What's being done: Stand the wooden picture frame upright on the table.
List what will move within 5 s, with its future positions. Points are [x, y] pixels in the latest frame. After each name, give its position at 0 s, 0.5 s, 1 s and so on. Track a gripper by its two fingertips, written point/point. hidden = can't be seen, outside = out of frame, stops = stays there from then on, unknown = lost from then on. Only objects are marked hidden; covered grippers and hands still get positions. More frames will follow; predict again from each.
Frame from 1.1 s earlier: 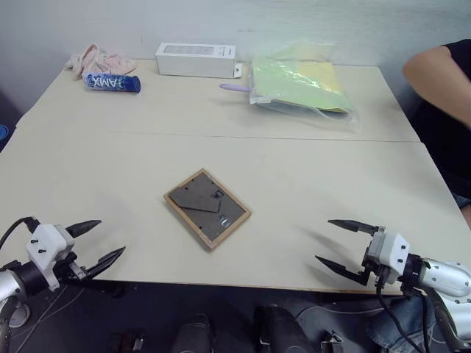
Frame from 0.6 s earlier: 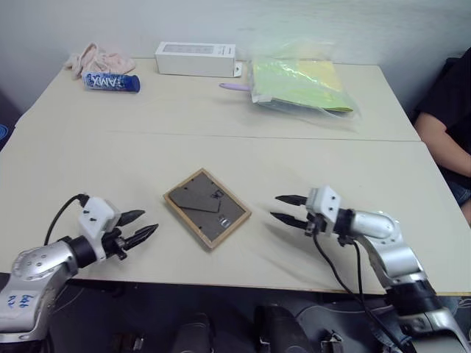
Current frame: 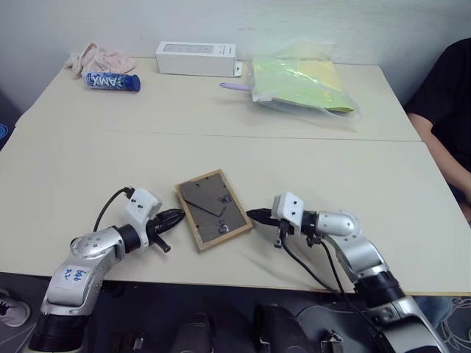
wooden picture frame: [214, 210] [218, 211] [221, 211] [224, 209] [228, 204] [232, 199] [235, 204] [215, 212] [223, 210] [222, 194] [233, 172]
left gripper: [183, 211]/[185, 214] [193, 214]/[193, 217] [203, 220]/[200, 224] [215, 222]/[210, 227] [219, 223]/[214, 228] [223, 224]/[219, 229] [228, 225]/[223, 229] [207, 224]/[203, 227] [216, 218]/[210, 218] [212, 188]/[207, 193] [164, 170]/[164, 182]
right gripper: [247, 212]/[247, 214] [247, 223]/[248, 225] [247, 228]/[247, 230] [246, 227]/[245, 231] [242, 206]/[237, 219] [238, 185]/[229, 207] [240, 197]/[232, 228] [283, 176]/[277, 209] [254, 185]/[249, 207] [252, 181]/[248, 196] [261, 175]/[254, 188]

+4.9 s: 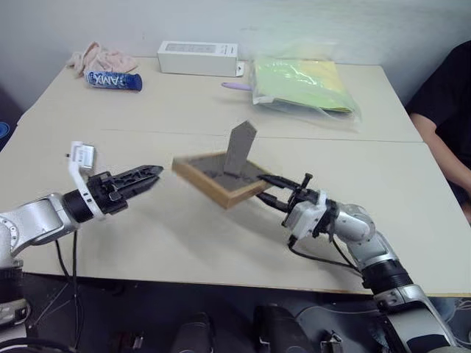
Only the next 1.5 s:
wooden picture frame: [224, 177] [269, 152] [278, 163] [281, 160]
left gripper: [163, 168]/[160, 177] [167, 179]/[181, 203] [169, 183]/[183, 209] [165, 190]/[177, 215]
right gripper: [257, 176]/[250, 190] [279, 171]/[272, 177] [283, 185]/[275, 193] [291, 190]/[276, 210]

